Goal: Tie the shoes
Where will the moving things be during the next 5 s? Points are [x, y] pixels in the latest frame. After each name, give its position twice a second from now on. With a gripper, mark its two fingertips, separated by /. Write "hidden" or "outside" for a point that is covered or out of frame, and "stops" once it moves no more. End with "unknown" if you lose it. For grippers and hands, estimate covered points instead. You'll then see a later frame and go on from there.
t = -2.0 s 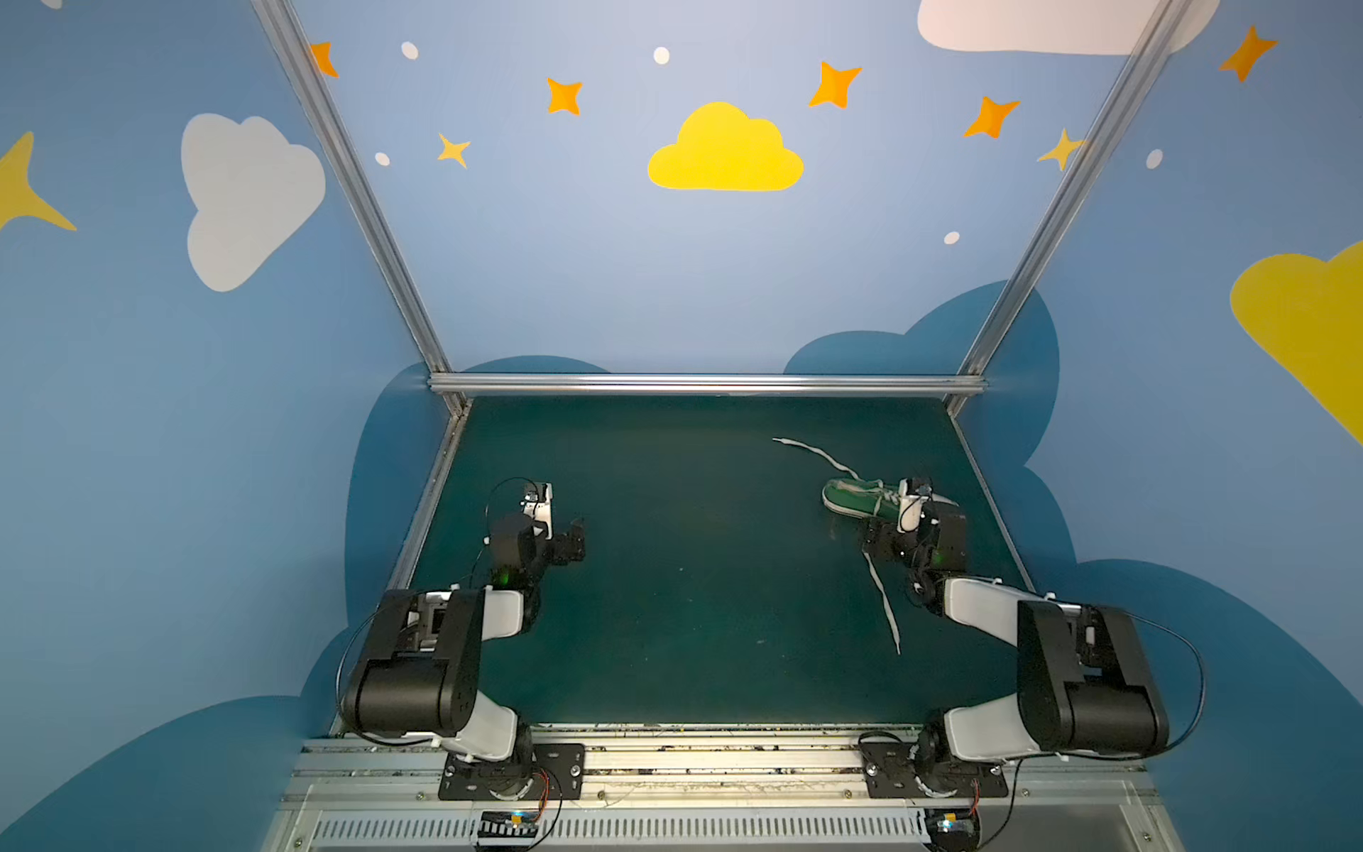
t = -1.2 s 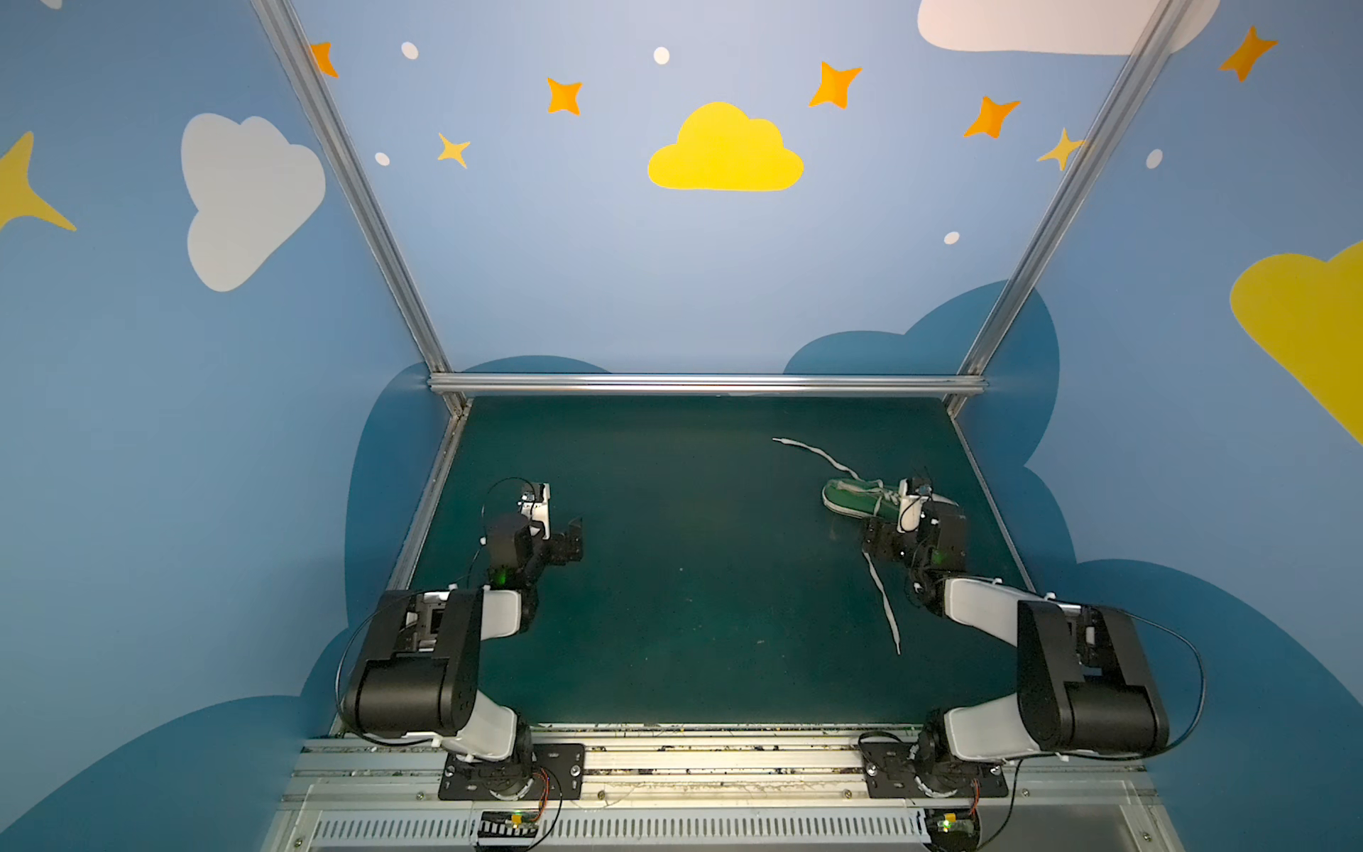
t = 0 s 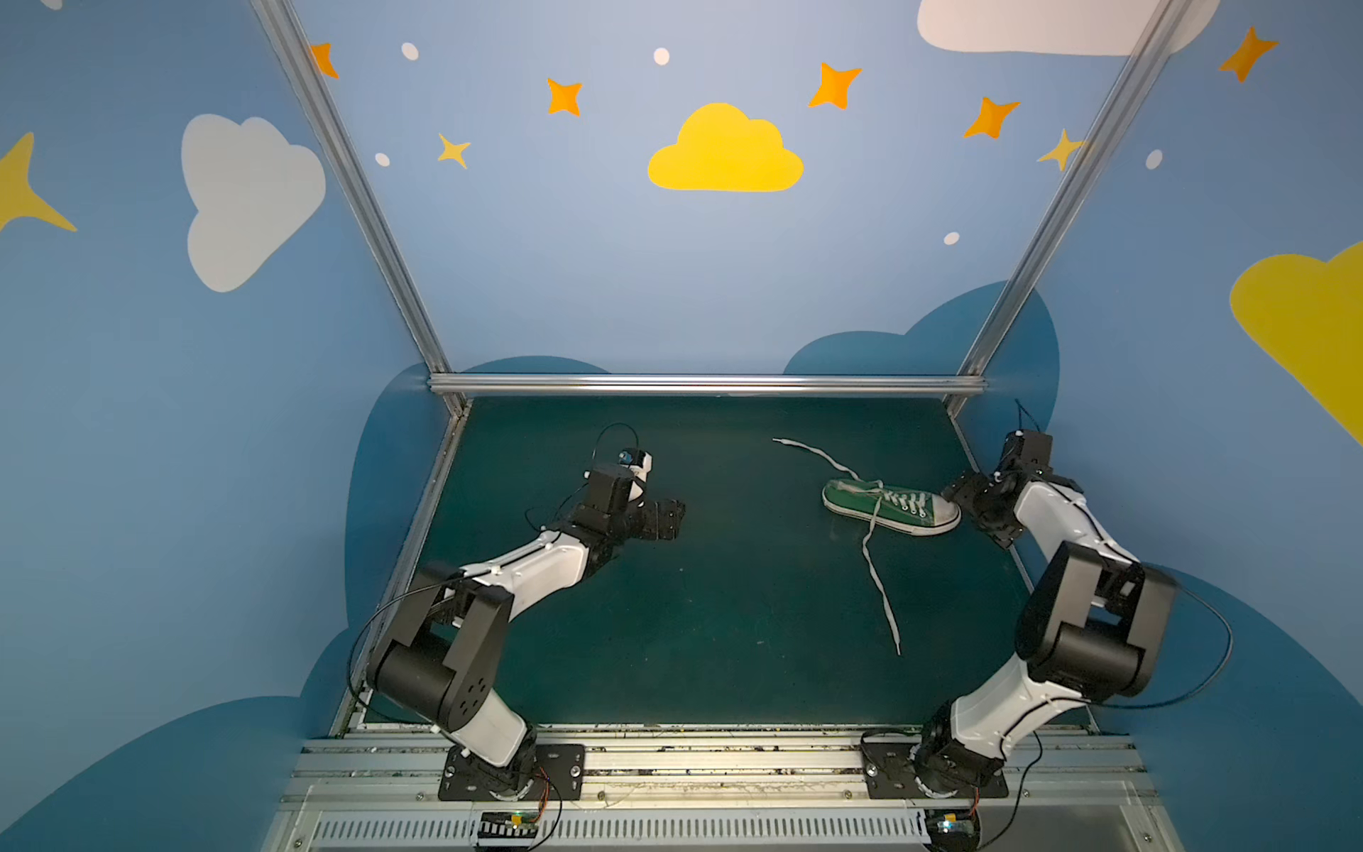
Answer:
green sneaker with white laces: [890, 507] [890, 507] [852, 498] [771, 507] [752, 526] [745, 532] stops
left gripper: [684, 507]/[679, 526] [690, 501]/[684, 521] [692, 501]/[686, 522] [681, 509]/[677, 530] [667, 520]/[663, 543] [667, 526]/[662, 550] [672, 522]/[669, 545] [680, 509]/[678, 532] [700, 494]/[696, 519] [723, 496]/[711, 518] [725, 504]/[715, 518]
right gripper: [954, 484]/[952, 507] [944, 474]/[958, 510] [899, 452]/[922, 490] [807, 437]/[833, 473] [754, 462]/[785, 494] [747, 496]/[786, 526] [764, 521]/[800, 551] [789, 527]/[831, 559] [833, 554]/[872, 599] [848, 558]/[885, 609] [850, 566]/[886, 615]

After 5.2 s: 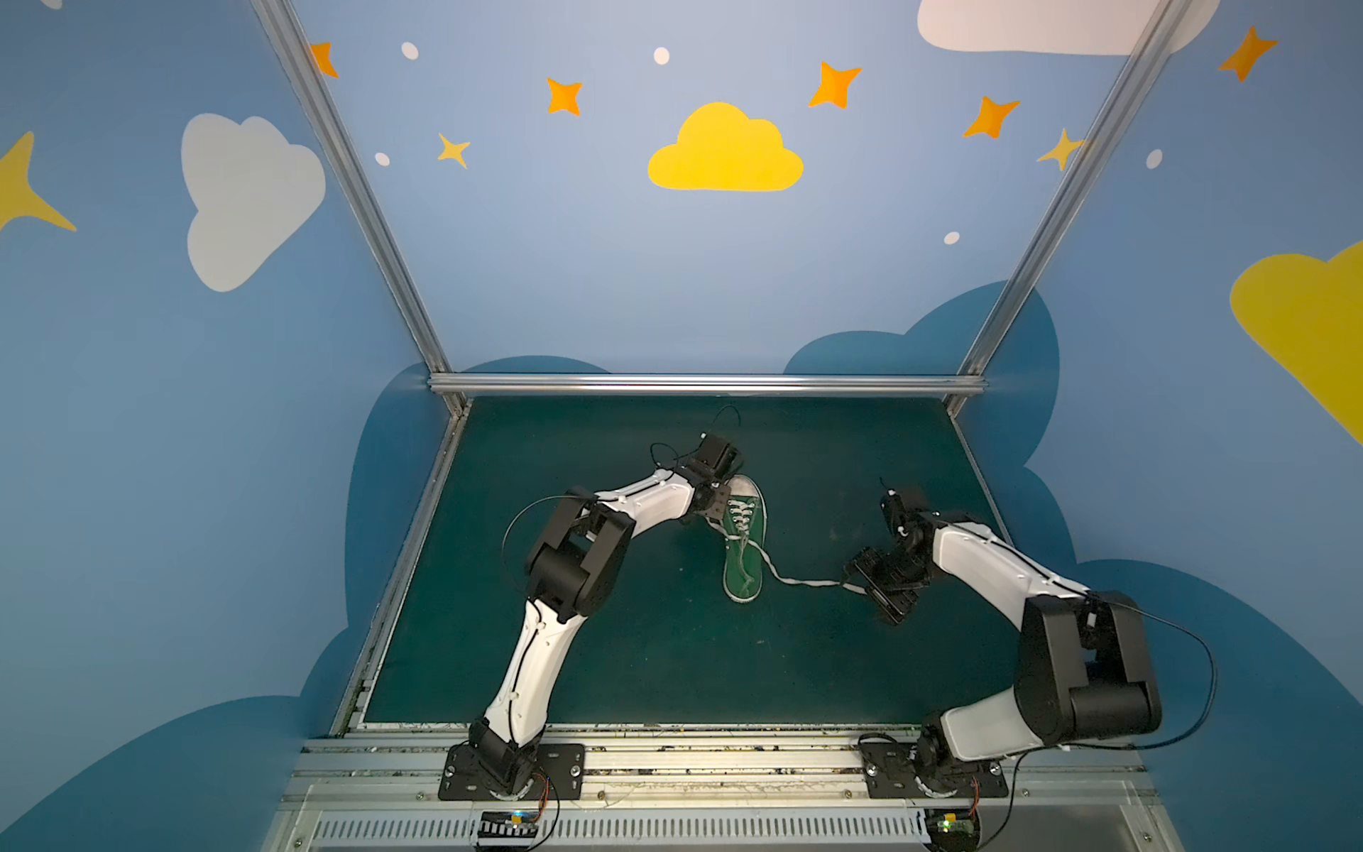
left gripper: [724, 507]/[716, 518] [713, 518]/[709, 522] [699, 520]/[694, 524] [689, 537]/[685, 541] [680, 555]/[676, 559] [681, 561]/[676, 565] [677, 563]/[673, 567] [674, 564]/[670, 568] [686, 538]/[681, 542] [742, 515]/[737, 520] [788, 533]/[784, 537]
right gripper: [850, 569]/[886, 618] [841, 567]/[873, 609] [837, 560]/[865, 592] [843, 565]/[856, 577] [821, 521]/[826, 527] [745, 489]/[747, 496] [690, 481]/[693, 487] [675, 486]/[678, 496] [726, 473]/[732, 489] [813, 486]/[822, 503] [860, 504]/[871, 522]

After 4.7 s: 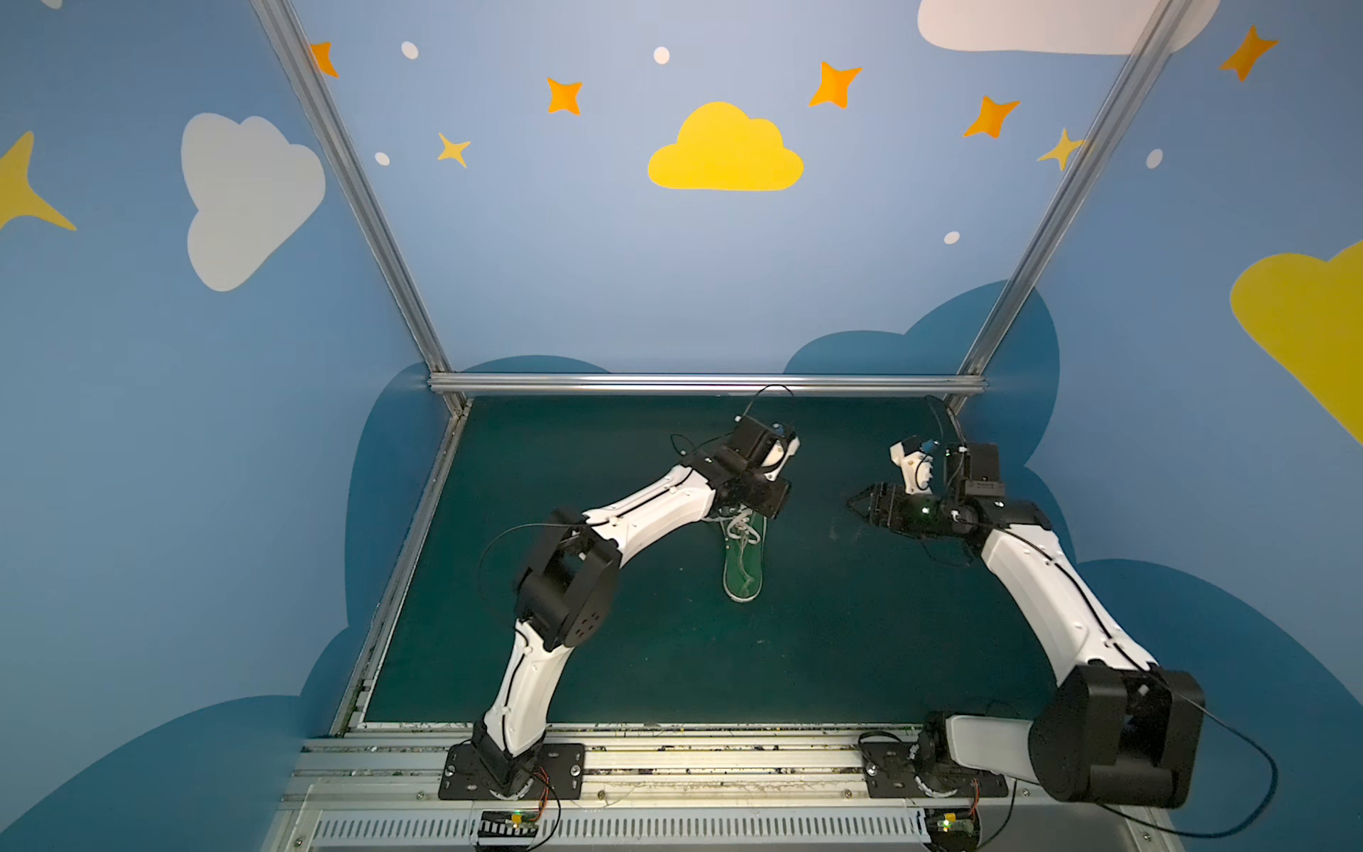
left gripper: [773, 511]/[769, 515] [799, 547]/[794, 552] [760, 514]/[748, 529] [704, 524]/[693, 543] [689, 532]/[678, 551] stops
right gripper: [848, 498]/[858, 515] [869, 507]/[880, 526] [828, 509]/[842, 526] [789, 507]/[804, 521] [773, 514]/[790, 523] [773, 519]/[785, 524] [790, 518]/[797, 522] [827, 562]/[838, 566] [822, 564]/[845, 569] [822, 564]/[839, 571] [826, 567]/[833, 571]

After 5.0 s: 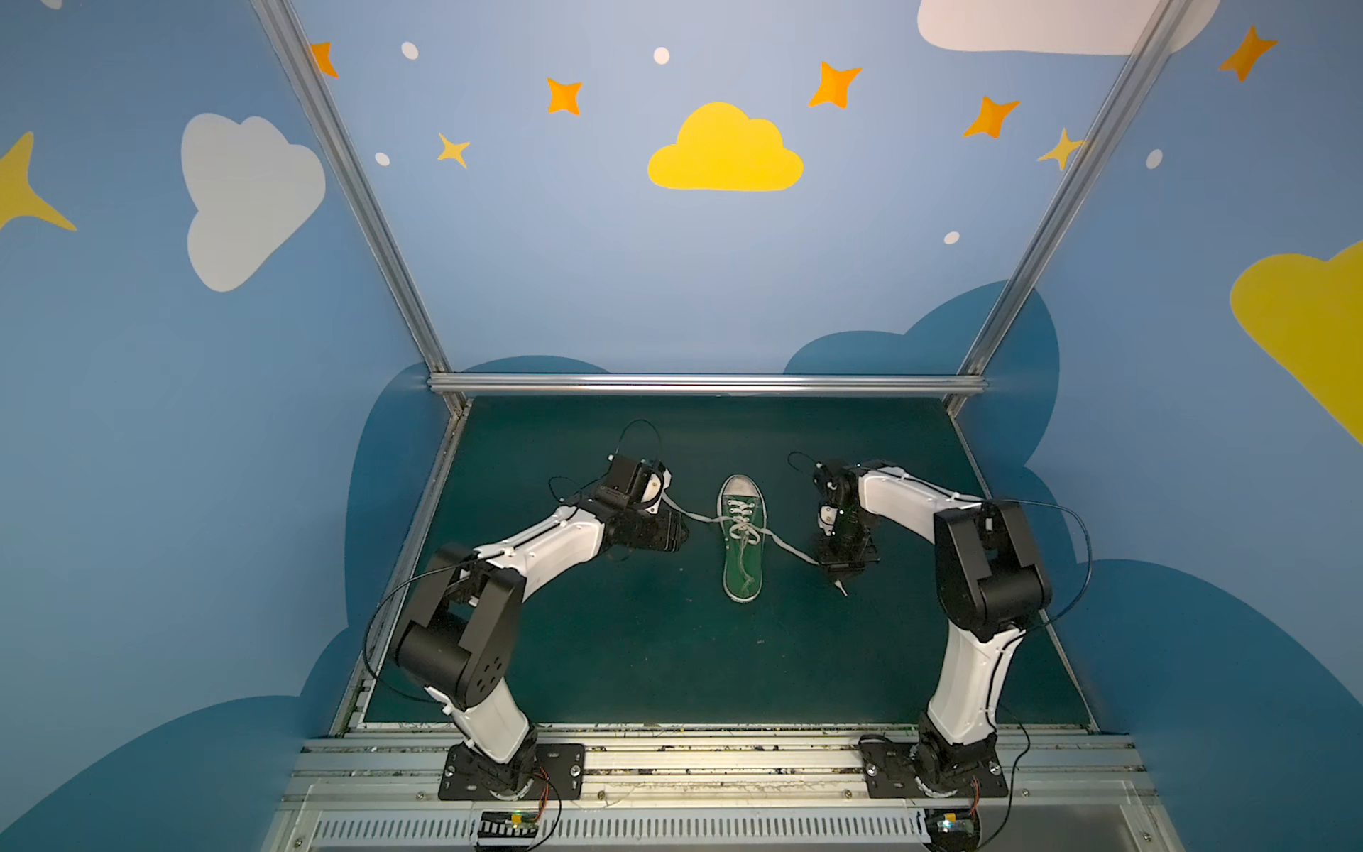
left gripper: [690, 530]/[679, 550] [701, 530]/[690, 550] [725, 532]/[715, 550] [743, 533]/[734, 550] [750, 535]/[741, 550] [752, 537]/[743, 552] [753, 540]/[745, 553] stops
right gripper: [826, 567]/[833, 571] [807, 558]/[811, 562] [783, 537]/[786, 542] [766, 521]/[768, 527] [762, 516]/[764, 522] [759, 518]/[761, 524] [761, 520]/[763, 527] [761, 523]/[763, 530] stops

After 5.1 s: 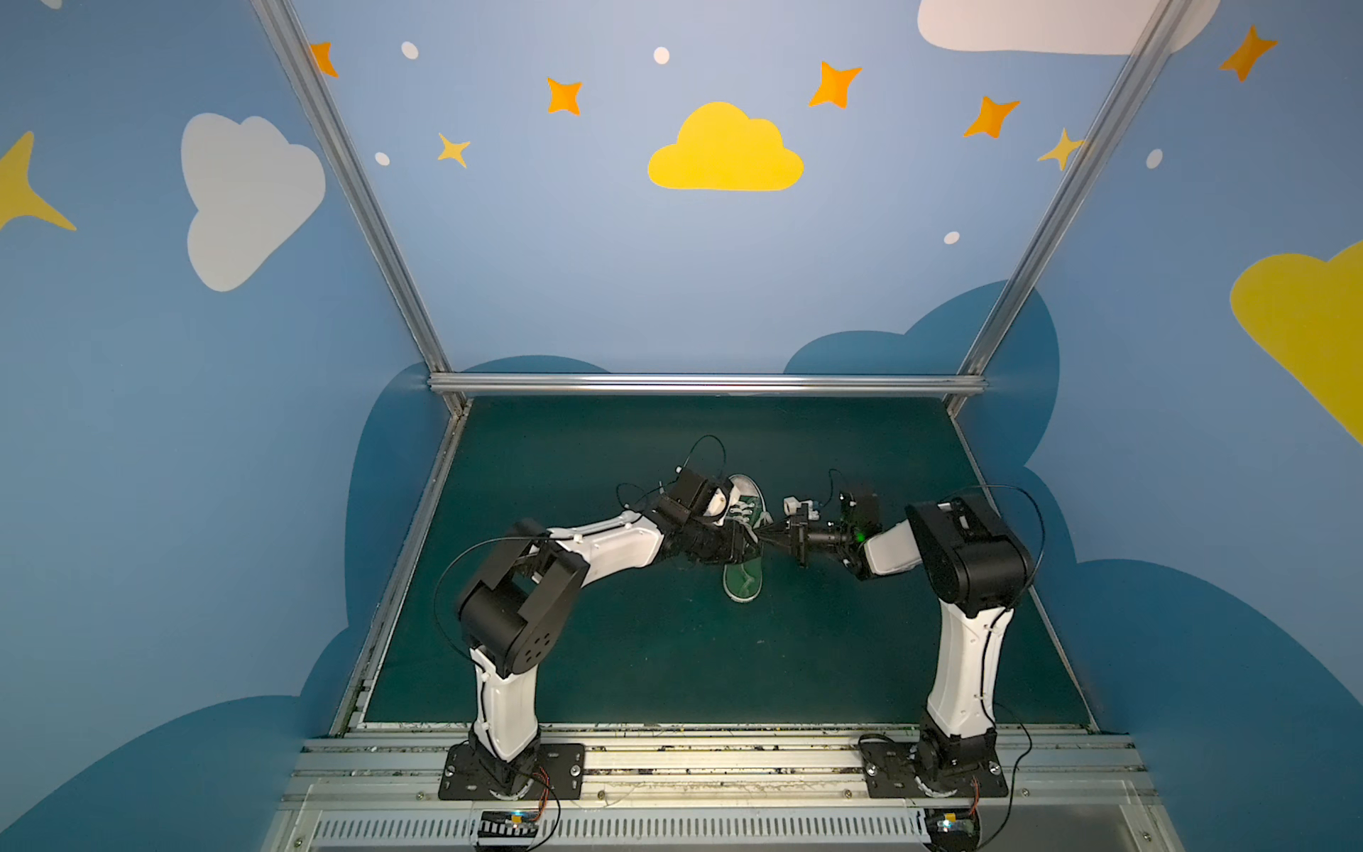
left gripper: [760, 545]/[754, 554] [758, 545]/[756, 552] [756, 541]/[754, 547] [756, 541]/[754, 547] [751, 543]/[749, 549] [743, 545]/[741, 551] [748, 504]/[746, 509] [754, 478]/[752, 484] [754, 473]/[753, 481] [752, 471]/[752, 479] [712, 475]/[707, 490]
right gripper: [756, 530]/[760, 541] [754, 530]/[758, 545] [754, 530]/[758, 545] [756, 532]/[758, 543] [756, 538]/[758, 545] [763, 544]/[765, 550] [787, 524]/[791, 532] [788, 512]/[797, 528] [768, 503]/[776, 521] [745, 490]/[750, 501] [753, 494]/[755, 501]

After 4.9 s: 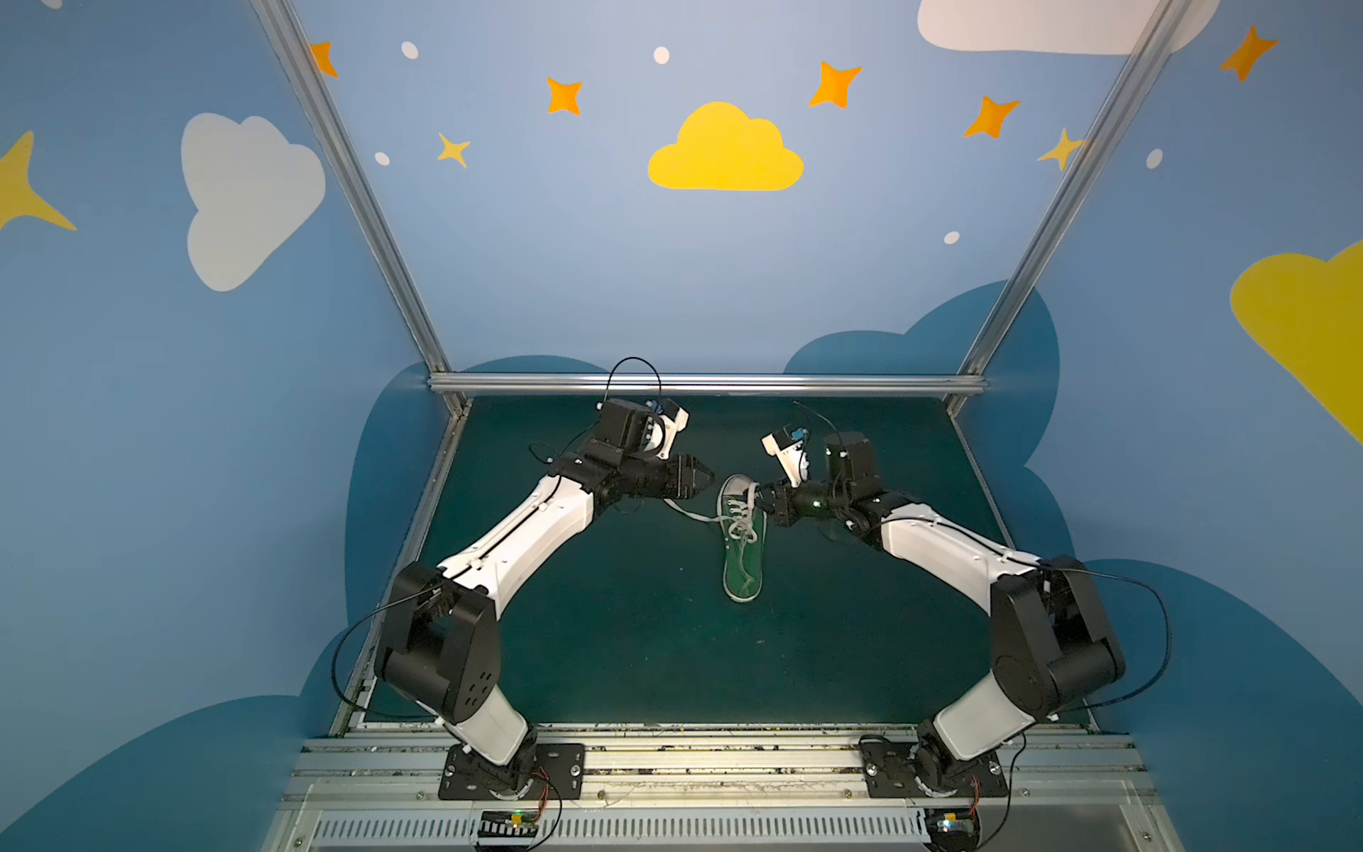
left gripper: [713, 469]/[709, 484] [705, 515]/[690, 530] [714, 512]/[697, 527] [717, 515]/[702, 524] [714, 524]/[706, 529] [700, 515]/[694, 519] [687, 501]/[680, 508] [683, 504]/[677, 511] [680, 508]/[673, 515] [691, 528]/[678, 538] [703, 539]/[681, 556]
right gripper: [752, 494]/[754, 501] [760, 494]/[762, 501] [773, 489]/[775, 495] [777, 486]/[779, 492] [777, 486]/[779, 492] [791, 488]/[793, 495] [816, 497]/[818, 503] [840, 522]/[842, 528] [863, 545]/[865, 552] stops

